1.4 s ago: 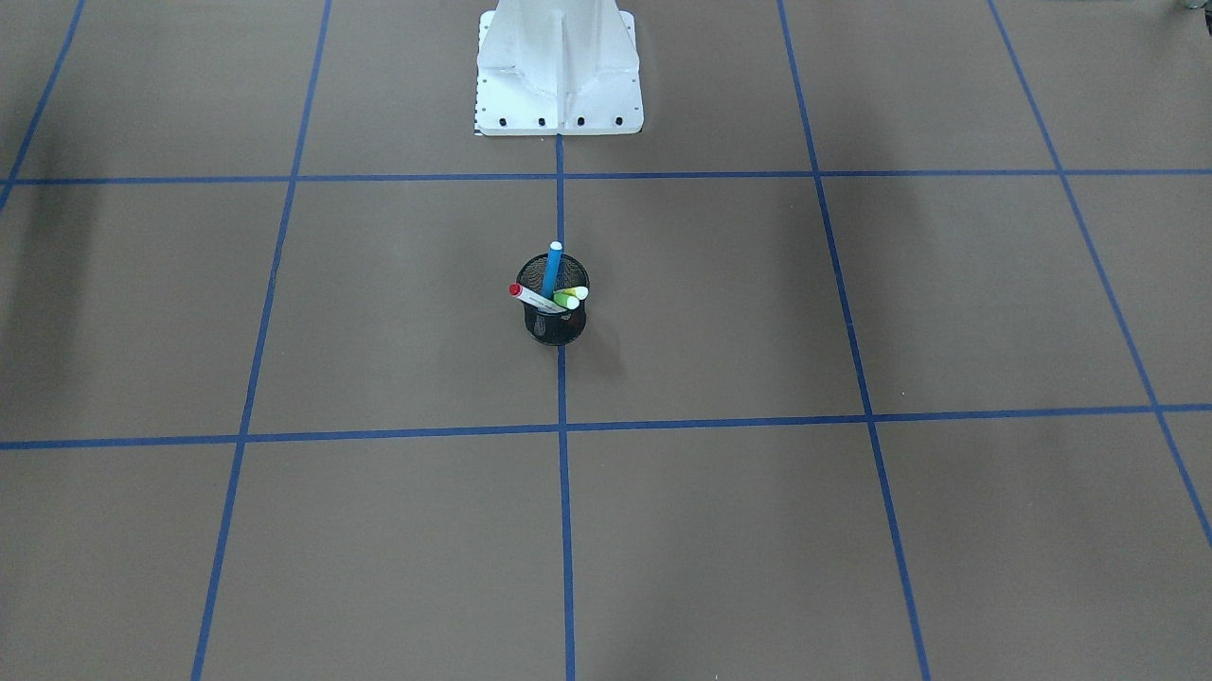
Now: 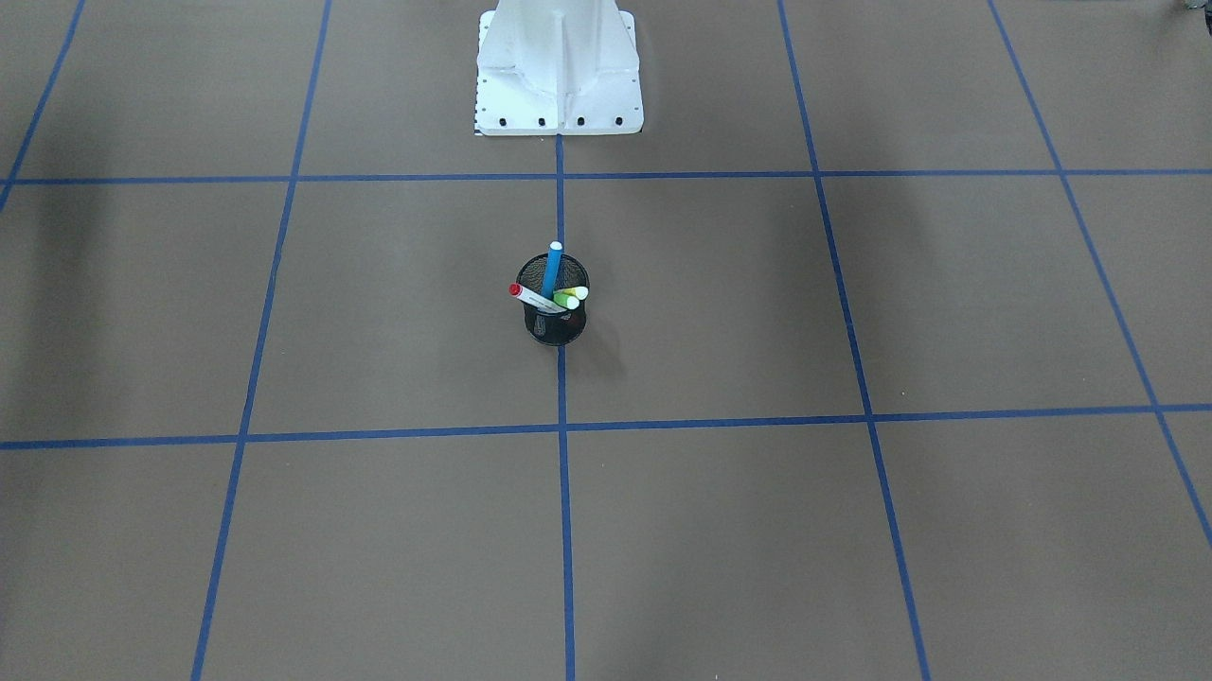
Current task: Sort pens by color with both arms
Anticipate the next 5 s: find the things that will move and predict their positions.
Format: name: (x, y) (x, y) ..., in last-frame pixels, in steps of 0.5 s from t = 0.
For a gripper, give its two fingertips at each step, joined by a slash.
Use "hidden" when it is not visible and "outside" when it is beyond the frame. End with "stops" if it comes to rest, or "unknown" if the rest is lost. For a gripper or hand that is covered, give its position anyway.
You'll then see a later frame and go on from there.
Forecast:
robot's right gripper: outside outside outside (184, 289)/(101, 298) (391, 254)/(305, 248) (560, 237)/(482, 227) (602, 241)/(540, 236) (577, 254)/(550, 252) (570, 251)/(544, 248) stops

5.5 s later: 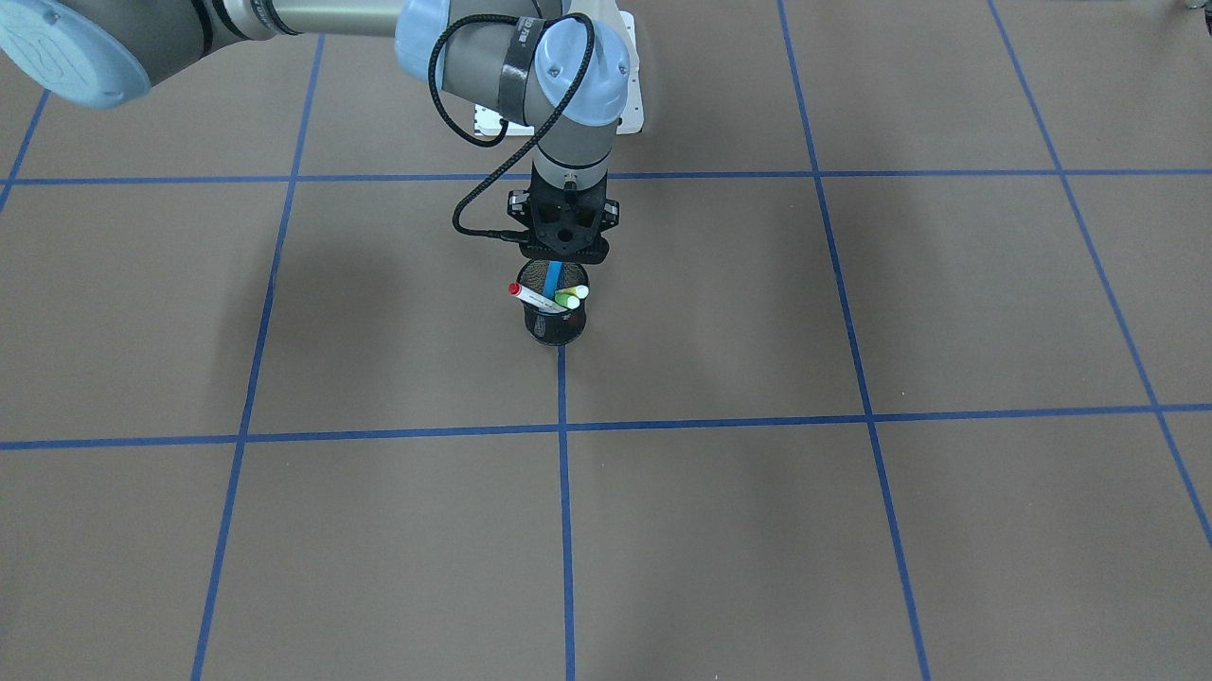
blue pen: (551, 288) (551, 288) (551, 288) (551, 288) (551, 288) (551, 288) (550, 282) (550, 276) (540, 264) (517, 242) (489, 327)
robot's right gripper: (562, 243)/(556, 243) (566, 241)/(553, 240) (578, 252)/(528, 247) (574, 255)/(531, 251) (570, 251)/(539, 248) (565, 253)/(539, 251) (565, 252)/(546, 250) (565, 248)/(552, 246) (550, 215)/(536, 214) (529, 193)/(512, 192) (496, 243)/(479, 241)

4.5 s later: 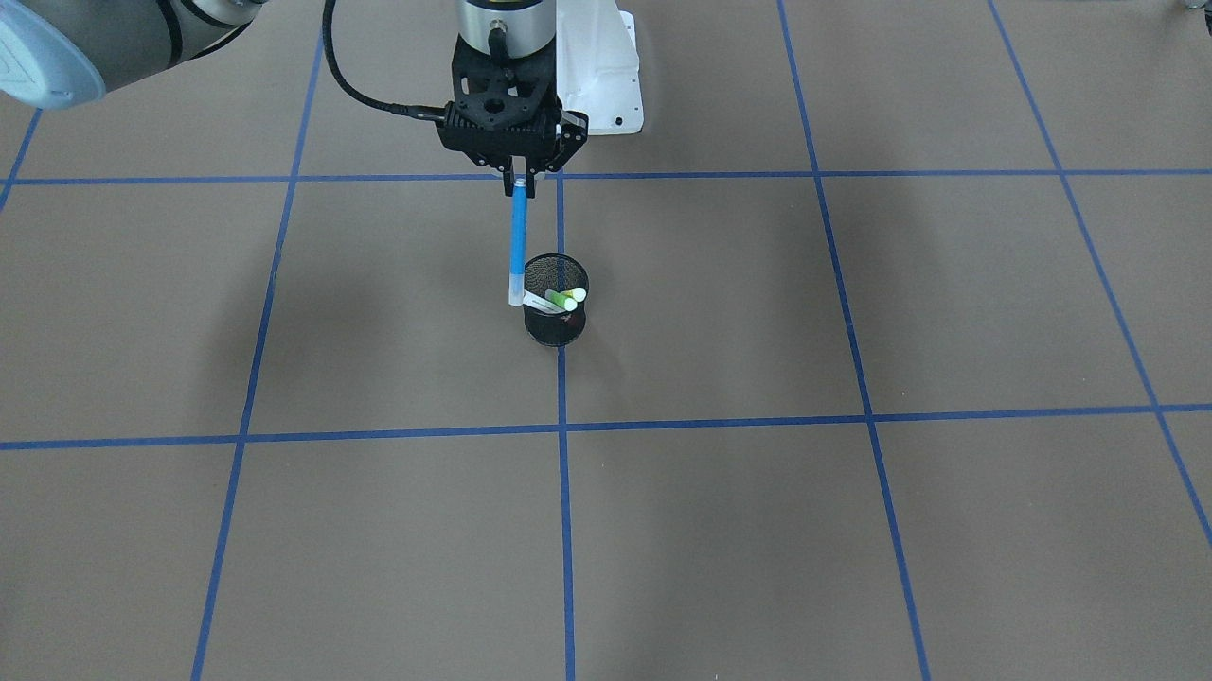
blue pen: (517, 242) (489, 327) (460, 411) (422, 473) (391, 500) (393, 509) (395, 517) stops
robot's left gripper: outside outside outside outside outside outside outside outside outside/(1148, 281) (1079, 349)/(992, 321) (892, 344)/(809, 333)
robot's right gripper: (529, 193)/(512, 192) (496, 243)/(479, 241) (474, 349)/(457, 347) (435, 435)/(419, 434) (404, 452)/(389, 451) (401, 472)/(387, 472) (414, 471)/(384, 471) (437, 473)/(363, 476) (382, 492)/(304, 495) (310, 468)/(222, 471) (266, 448)/(176, 451)

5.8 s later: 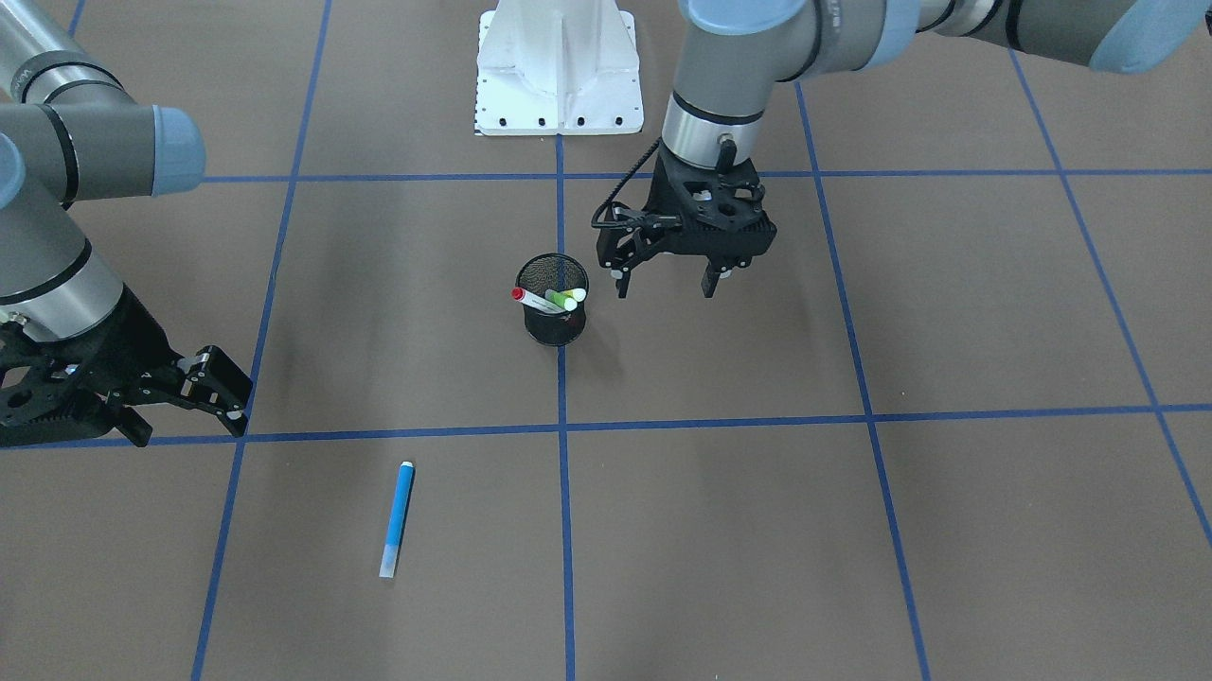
red and white marker: (547, 306) (547, 306) (547, 306) (547, 306) (547, 306) (547, 306) (544, 305) (540, 299) (536, 276) (526, 268) (503, 301)
robot's left gripper: (705, 294)/(626, 294) (604, 272)/(527, 282) (554, 296)/(482, 315) (549, 301)/(493, 318) (541, 301)/(504, 312) (540, 296)/(508, 306) (533, 293)/(517, 298) (534, 285)/(521, 289) (532, 264)/(518, 268) (526, 222)/(511, 225) (532, 212)/(514, 213)

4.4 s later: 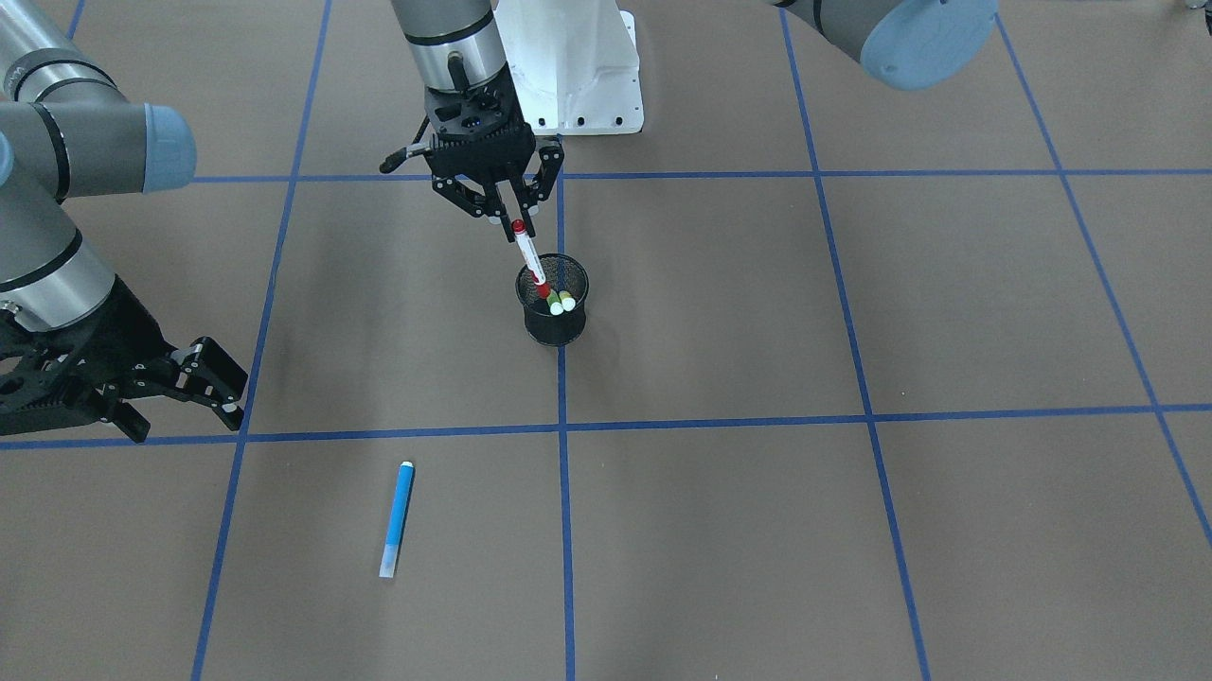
red and white marker: (532, 259) (510, 292) (487, 325) (468, 389) (452, 489) (447, 526) (444, 545) (447, 549) (455, 539) (460, 535) (463, 532)
robot's left gripper: (530, 233)/(515, 237) (533, 206)/(516, 208) (513, 247)/(494, 245) (482, 353)/(464, 350) (465, 453)/(447, 450) (470, 509)/(453, 507) (463, 521)/(447, 519) (450, 520)/(434, 517) (456, 519)/(439, 517) (467, 517)/(430, 511) (466, 514)/(419, 506)

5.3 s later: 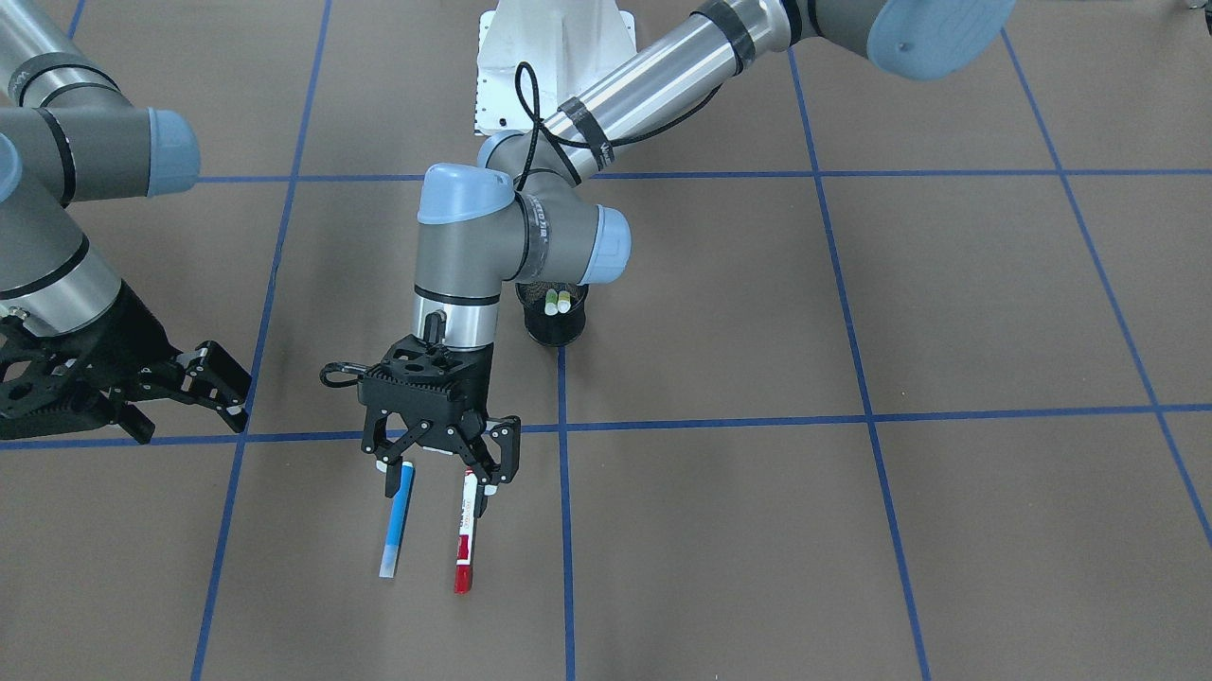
robot's left gripper: (472, 515)/(400, 498) (510, 501)/(426, 478) (647, 460)/(559, 432) (850, 455)/(754, 413) (944, 456)/(844, 408) (952, 455)/(853, 408) stops
robot's right gripper: (243, 426)/(156, 437) (274, 412)/(187, 428) (337, 398)/(254, 411) (437, 379)/(360, 385) (509, 325)/(439, 361) (523, 313)/(465, 364) (543, 303)/(498, 353) (557, 296)/(519, 338) (563, 299)/(535, 330) (565, 298)/(541, 326) (566, 299)/(544, 323)

